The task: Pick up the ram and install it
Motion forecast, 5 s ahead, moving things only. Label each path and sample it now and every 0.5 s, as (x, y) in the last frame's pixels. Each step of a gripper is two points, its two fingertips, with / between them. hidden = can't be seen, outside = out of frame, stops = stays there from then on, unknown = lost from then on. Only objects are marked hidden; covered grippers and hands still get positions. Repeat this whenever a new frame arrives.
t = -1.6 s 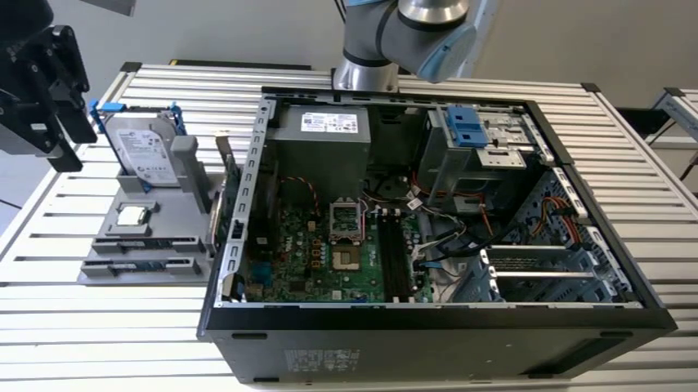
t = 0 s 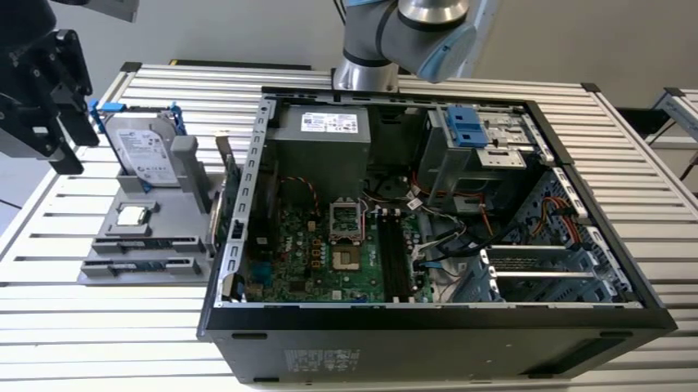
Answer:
gripper: (91, 120)/(58, 180) (91, 121)/(58, 180) (92, 122)/(59, 181) (93, 124)/(60, 183) (95, 127)/(62, 186) (96, 129)/(64, 188) (97, 131)/(66, 190) (98, 133)/(67, 193) (100, 136)/(69, 195) stops

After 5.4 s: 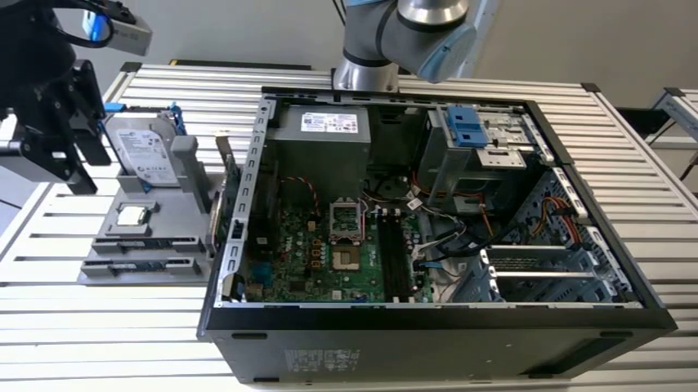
gripper: (103, 142)/(74, 201) (104, 144)/(75, 203) (105, 146)/(77, 204) (106, 147)/(78, 206) (107, 149)/(80, 208) (108, 151)/(82, 210) (109, 153)/(83, 212) (110, 155)/(84, 213) stops

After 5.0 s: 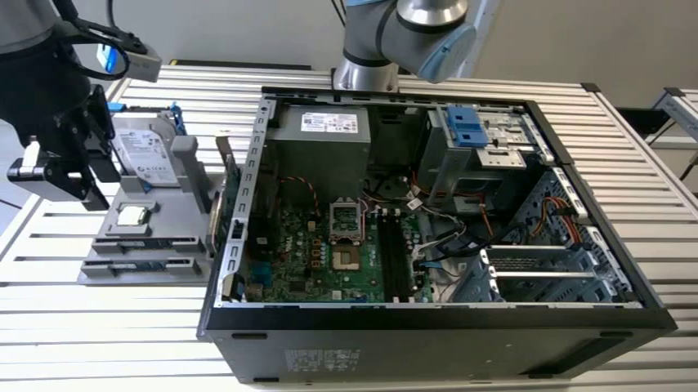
gripper: (112, 160)/(88, 218) (113, 161)/(89, 219) (114, 163)/(90, 221) (115, 165)/(91, 223) (116, 166)/(92, 224) (117, 167)/(93, 225) (118, 169)/(94, 227) (118, 169)/(94, 227) (118, 170)/(95, 228) (120, 172)/(97, 230) (121, 175)/(99, 232)

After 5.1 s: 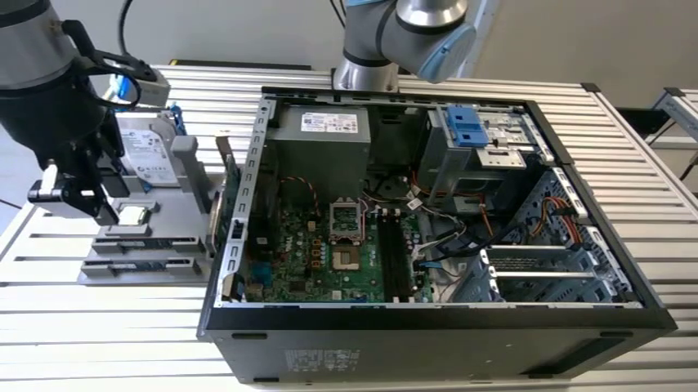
gripper: (122, 175)/(99, 233) (123, 178)/(101, 236) (125, 182)/(103, 239) (126, 184)/(105, 241) (128, 187)/(107, 244) (130, 190)/(109, 247) (130, 191)/(110, 248) (131, 193)/(111, 249) (132, 195)/(112, 251) stops

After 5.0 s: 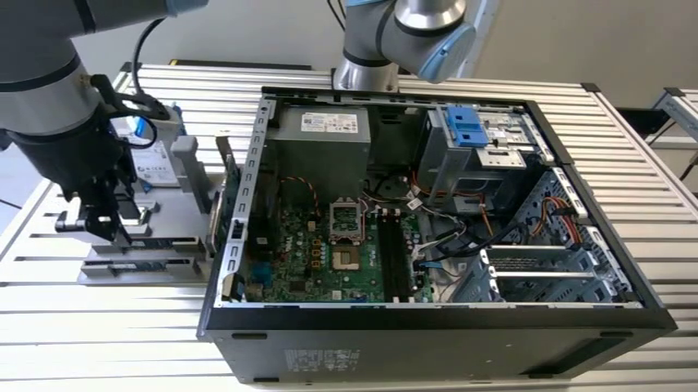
gripper: (133, 199)/(114, 255) (134, 201)/(115, 257) (134, 203)/(115, 258) (135, 204)/(116, 260) (136, 206)/(117, 262) (136, 208)/(118, 263) (137, 209)/(119, 264) (138, 210)/(120, 266) stops

